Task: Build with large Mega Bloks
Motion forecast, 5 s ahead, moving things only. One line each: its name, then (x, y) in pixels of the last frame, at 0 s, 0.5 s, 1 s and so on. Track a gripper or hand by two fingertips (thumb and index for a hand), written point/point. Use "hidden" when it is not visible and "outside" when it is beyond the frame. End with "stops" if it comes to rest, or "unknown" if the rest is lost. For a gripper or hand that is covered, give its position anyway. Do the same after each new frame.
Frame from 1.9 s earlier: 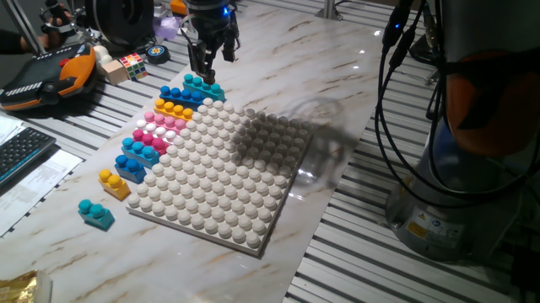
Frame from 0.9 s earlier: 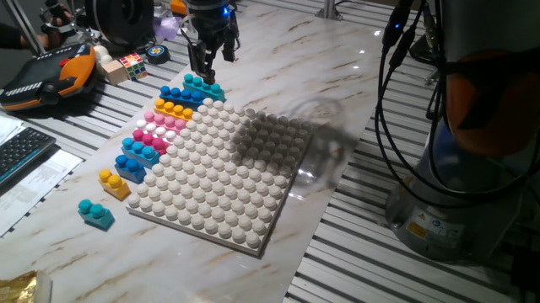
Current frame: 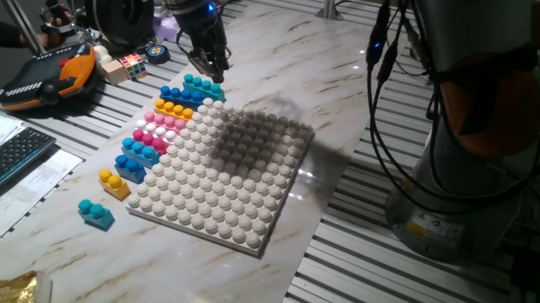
human hand: (49, 29)/(59, 36) (45, 24)/(56, 31) (35, 13)/(46, 19) (27, 4)/(37, 9) (26, 3)/(36, 8) (28, 4)/(38, 10) stops
gripper: (216, 80)/(223, 67) (220, 75)/(221, 73) (220, 74)/(220, 74) (220, 74)/(220, 74) (213, 73)/(213, 73) (204, 69)/(204, 69) (198, 67)/(198, 67) (198, 68)/(198, 68) (192, 66)/(194, 63) (185, 68)/(194, 58) (185, 70)/(195, 60)

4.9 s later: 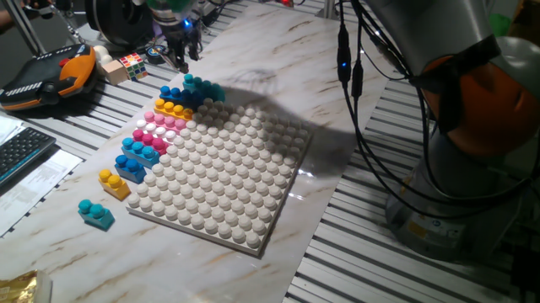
human hand: (28, 6)/(38, 13) (30, 10)/(40, 18) (32, 13)/(43, 21) (34, 15)/(45, 23) (34, 16)/(45, 23) (33, 14)/(44, 22) (32, 13)/(43, 20) (30, 10)/(41, 18) (29, 9)/(40, 16) stops
gripper: (185, 70)/(195, 60) (190, 77)/(200, 65) (195, 83)/(205, 72) (198, 87)/(207, 76) (201, 86)/(209, 77) (202, 85)/(208, 78) (201, 84)/(207, 77) (201, 84)/(207, 77) (201, 85)/(207, 77) (200, 89)/(207, 80) (201, 91)/(207, 82)

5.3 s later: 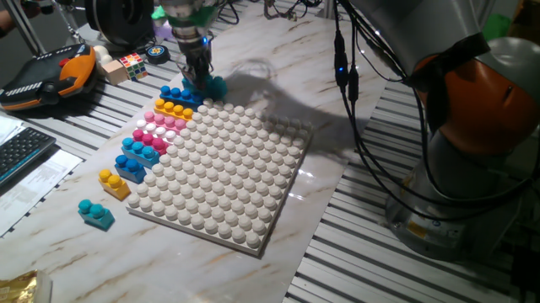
long teal block: (205, 86) (209, 76) (213, 83) (218, 90) (221, 97) (225, 102) stops
gripper: (201, 87)/(206, 80) (205, 77)/(210, 70) (206, 74)/(213, 66) (211, 90)/(217, 82) (214, 99)/(220, 90) (219, 104)/(224, 96) stops

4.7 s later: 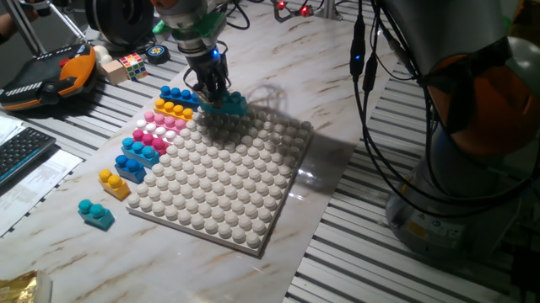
long teal block: (224, 103) (226, 106) (228, 110) stops
gripper: (218, 105)/(223, 96) (221, 106)/(226, 98) (223, 111)/(228, 102) (223, 113)/(229, 105) (222, 114)/(228, 105) (211, 107)/(224, 90) (197, 97)/(209, 82) (188, 95)/(199, 80) (186, 98)/(197, 83) (188, 97)/(196, 83) (182, 98)/(191, 84)

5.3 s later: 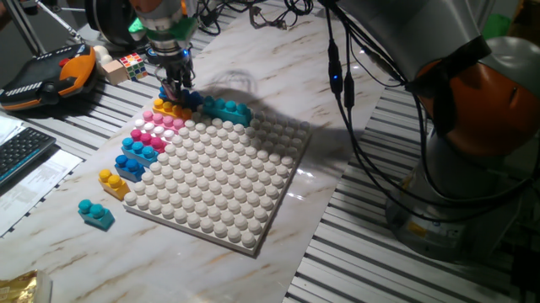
long dark blue block: (181, 98) (181, 98) (181, 98) (188, 88) (194, 86) (198, 90) (202, 93) (205, 95) (208, 99) (215, 114) (219, 120)
gripper: (180, 101)/(188, 87) (181, 101)/(188, 90) (182, 100)/(187, 93) (187, 90)/(192, 83) (191, 88)/(198, 81) (197, 94)/(205, 87) (198, 94)/(206, 87) (197, 94)/(206, 87) (204, 99)/(212, 92) (211, 111)/(218, 103) (216, 120)/(223, 112)

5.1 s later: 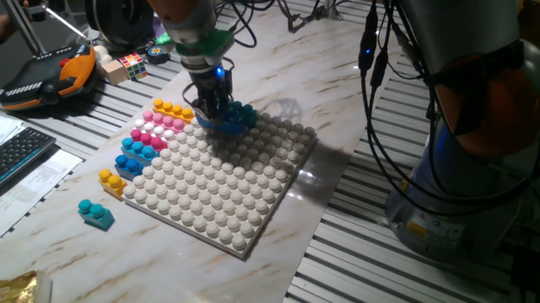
human hand: (24, 10)/(35, 17) (25, 12)/(35, 19) (25, 12)/(35, 19) (25, 12)/(35, 19) (25, 13)/(35, 19) (25, 13)/(35, 19) (25, 12)/(35, 19) (22, 9)/(33, 15) (18, 2)/(28, 7) stops
gripper: (217, 122)/(224, 113) (218, 125)/(225, 117) (218, 127)/(225, 119) (217, 129)/(224, 120) (216, 130)/(223, 122) (216, 131)/(223, 123) (213, 133)/(224, 121) (207, 126)/(223, 110) (199, 105)/(211, 92) (201, 96)/(204, 93) (202, 94)/(202, 94)

